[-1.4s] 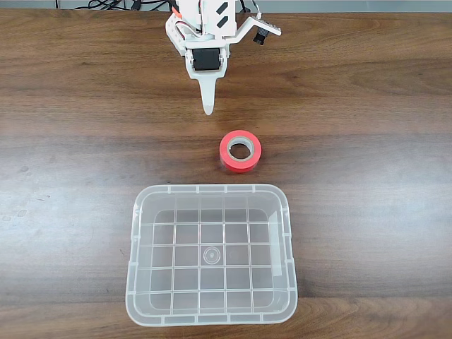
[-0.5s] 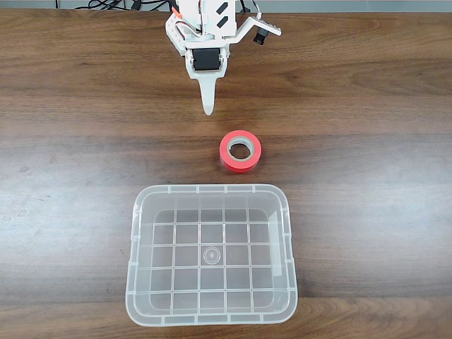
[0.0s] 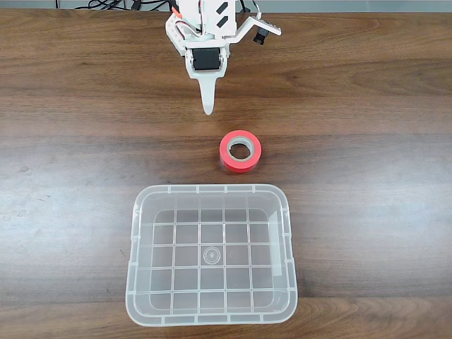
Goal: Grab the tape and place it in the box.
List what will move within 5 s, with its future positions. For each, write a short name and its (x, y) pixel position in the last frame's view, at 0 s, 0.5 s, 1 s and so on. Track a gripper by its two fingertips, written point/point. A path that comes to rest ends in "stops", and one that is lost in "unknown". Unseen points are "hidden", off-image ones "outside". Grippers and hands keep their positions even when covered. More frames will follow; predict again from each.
red tape roll: (240, 151) (240, 151) (240, 151) (240, 151) (240, 151) (240, 151) (236, 146) (238, 132) (242, 117) (235, 116) (229, 197)
gripper: (208, 115)/(208, 115) (209, 99)/(209, 99) (230, 83)/(230, 83) (242, 126)/(242, 126) (237, 131)/(242, 142) (232, 133)/(238, 147) (228, 134)/(230, 139) (227, 131)/(229, 135) (236, 109)/(239, 112) (227, 103)/(230, 106) (222, 181)/(224, 186)

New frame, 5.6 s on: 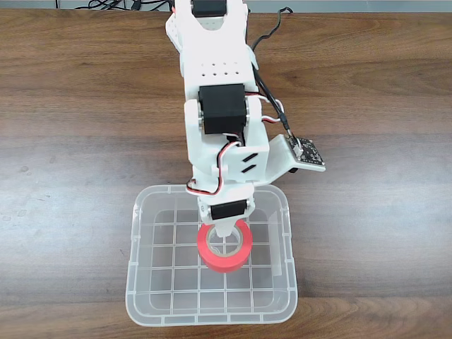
red tape roll: (225, 244) (222, 266) stops
gripper: (221, 225)/(223, 231) (210, 226)/(213, 243) (200, 210)/(202, 224) (198, 141)/(198, 141) (198, 85)/(198, 85) (202, 110)/(202, 110) stops

